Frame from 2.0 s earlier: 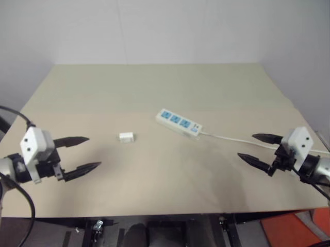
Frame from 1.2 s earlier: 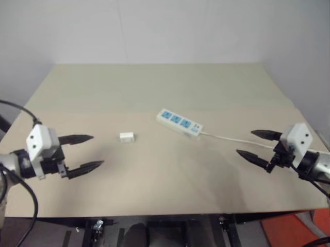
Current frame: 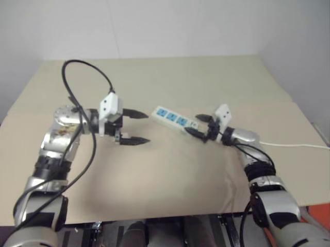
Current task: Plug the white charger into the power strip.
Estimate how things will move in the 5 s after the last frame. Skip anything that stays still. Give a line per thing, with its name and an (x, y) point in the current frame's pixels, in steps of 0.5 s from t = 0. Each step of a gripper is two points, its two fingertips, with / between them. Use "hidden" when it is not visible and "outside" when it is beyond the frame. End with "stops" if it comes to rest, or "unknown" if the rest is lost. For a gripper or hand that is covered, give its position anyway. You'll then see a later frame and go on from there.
white charger: (122, 136) (120, 136) (114, 138) (116, 138) (117, 138) (120, 138) (120, 138) hidden hidden (150, 108) (168, 121)
white power strip with blue sockets: (175, 120) (172, 120) (164, 127) (163, 134) (162, 140) (164, 139) (164, 140) (164, 141) (158, 154) (155, 159) (156, 159)
left gripper: (149, 117)/(151, 140) (147, 119)/(149, 143) (137, 120)/(138, 143) (124, 122)/(126, 139) (114, 126)/(117, 138) (122, 134)/(122, 149) (124, 135)/(124, 150) (125, 137)/(125, 145) (128, 117)/(128, 125) (156, 103)/(156, 111) (176, 111)/(178, 120)
right gripper: (195, 116)/(184, 128) (189, 120)/(176, 132) (181, 125)/(171, 137) (181, 131)/(171, 145) (180, 135)/(171, 151) (182, 135)/(172, 150) (183, 136)/(172, 151) (183, 137)/(172, 152) (176, 146)/(170, 165) (172, 149)/(169, 169) (173, 149)/(169, 169)

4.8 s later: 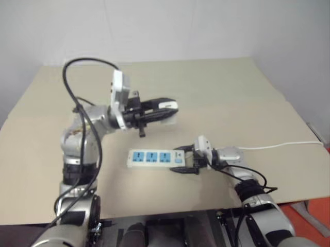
white charger: (169, 112) (168, 135) (167, 142) (166, 149) (167, 153) (167, 153) (166, 153) (166, 152) (166, 154) (165, 155) (164, 157)
left gripper: (176, 101)/(178, 110) (175, 125)/(177, 134) (174, 134)/(175, 142) (172, 142)/(173, 150) (174, 146)/(176, 154) (174, 145)/(176, 153) (173, 145)/(175, 153) (173, 145)/(174, 153) (172, 147)/(173, 155) (172, 149)/(172, 157) (170, 150)/(171, 159)

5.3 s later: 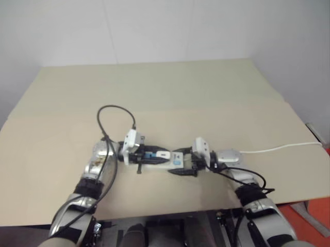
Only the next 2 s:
white charger: (163, 157) (164, 158) (167, 158) (167, 158) (171, 154)
white power strip with blue sockets: (155, 160) (156, 160) (158, 160) (158, 160) (161, 157)
left gripper: (170, 151)/(170, 160) (171, 152)/(171, 161) (167, 149)/(168, 169) (152, 140)/(152, 162) (125, 128)/(127, 153)
right gripper: (172, 151)/(168, 171) (173, 152)/(169, 171) (174, 152)/(171, 171) (174, 151)/(171, 172) (204, 138)/(201, 160)

